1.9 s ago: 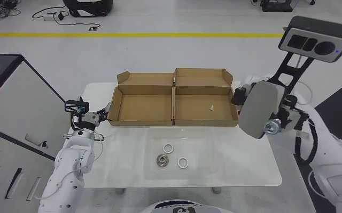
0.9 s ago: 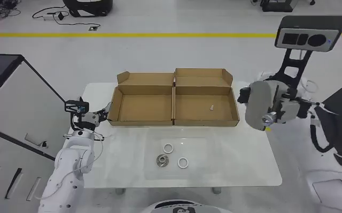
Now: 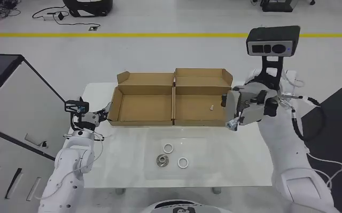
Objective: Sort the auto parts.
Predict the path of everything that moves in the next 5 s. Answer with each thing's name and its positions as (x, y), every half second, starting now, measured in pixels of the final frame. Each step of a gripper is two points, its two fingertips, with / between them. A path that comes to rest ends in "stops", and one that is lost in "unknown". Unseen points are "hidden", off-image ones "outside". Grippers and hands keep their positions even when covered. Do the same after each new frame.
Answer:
silver bolt: (232, 124) (234, 124) (237, 125) (237, 125) (253, 123) (267, 122) (269, 122) (269, 122) (269, 122) (254, 111) (228, 92)
robot's right gripper: (230, 120)/(229, 120) (230, 121)/(229, 121) (233, 122)/(232, 122) (233, 122)/(232, 122) (247, 119)/(246, 119) (264, 120)/(263, 119) (264, 120)/(263, 119) (264, 120)/(263, 119) (264, 120)/(263, 119) (264, 120)/(263, 119) (238, 99)/(238, 99)

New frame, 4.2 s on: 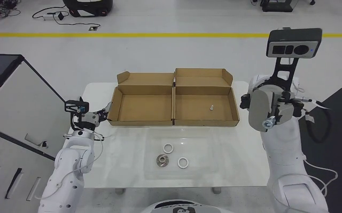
silver bolt: (269, 122) (244, 104) (218, 85) (214, 86) (211, 87) (208, 91) (210, 105) (207, 110) (205, 111) (203, 112) (202, 114)
robot's right gripper: (264, 120)/(263, 119) (265, 120)/(263, 119) (217, 84)/(216, 84) (205, 76)/(205, 76) (203, 82)/(203, 82) (209, 88)/(209, 88) (206, 99)/(206, 98) (208, 106)/(208, 106) (206, 109)/(207, 109) (206, 110)/(206, 110) (205, 113)/(205, 113)

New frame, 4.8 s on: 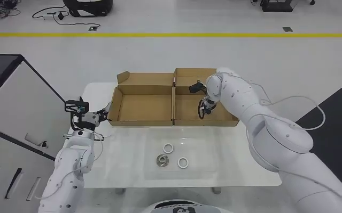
robot's left gripper: (79, 99)/(113, 104) (79, 99)/(113, 104) (79, 99)/(113, 104) (79, 99)/(113, 104) (79, 99)/(113, 104) (79, 99)/(113, 104) (79, 99)/(113, 104) (79, 99)/(113, 104) (89, 94)/(123, 104) (123, 87)/(148, 115) (160, 97)/(169, 131)
robot's right gripper: (205, 112)/(205, 112) (205, 113)/(205, 113) (197, 113)/(208, 108) (187, 102)/(206, 95) (184, 91)/(197, 87) (203, 102)/(201, 96) (258, 110)/(235, 104) (273, 113)/(244, 108) stops

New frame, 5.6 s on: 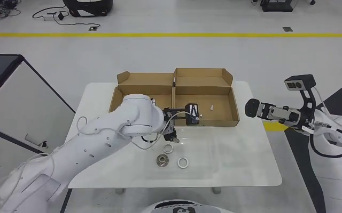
robot's left gripper: (175, 109)/(177, 144) (178, 118)/(179, 152) (183, 126)/(185, 160) (186, 133)/(187, 165) (187, 138)/(187, 166) (184, 145)/(185, 164) (183, 149)/(183, 165) (183, 151)/(183, 165) (183, 153)/(184, 165) (182, 154)/(183, 163) (182, 153)/(182, 162)

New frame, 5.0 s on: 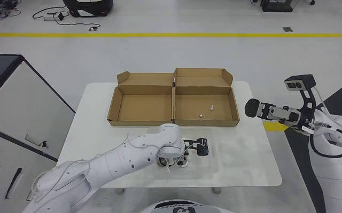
white ring: (183, 162) (184, 159) (186, 145) (176, 133) (159, 109) (135, 102) (111, 103) (100, 108) (97, 113) (87, 115) (59, 111)
robot's left gripper: (182, 153)/(182, 162) (184, 156)/(184, 156) (187, 139)/(187, 140) (176, 127)/(176, 127) (159, 103)/(159, 104) (136, 95)/(136, 95) (114, 90)/(114, 91) (83, 98)/(83, 99) (77, 99)/(77, 100) (98, 107)/(98, 107) (61, 99)/(61, 100)

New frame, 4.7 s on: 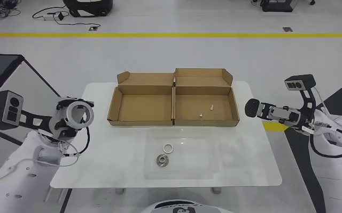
white ring: (80, 114) (44, 109) (69, 114) (79, 118) (59, 117) (57, 116) (58, 116) (59, 116) (85, 109) (128, 98) (160, 96)
robot's left gripper: (82, 102)/(82, 103) (42, 93)/(42, 95) (83, 100)/(83, 101) (86, 105)/(86, 106) (61, 101)/(61, 103) (61, 102)/(61, 103) (61, 102)/(61, 103) (61, 102)/(61, 103) (92, 91)/(92, 92) (132, 92)/(132, 92) (163, 87)/(163, 88)

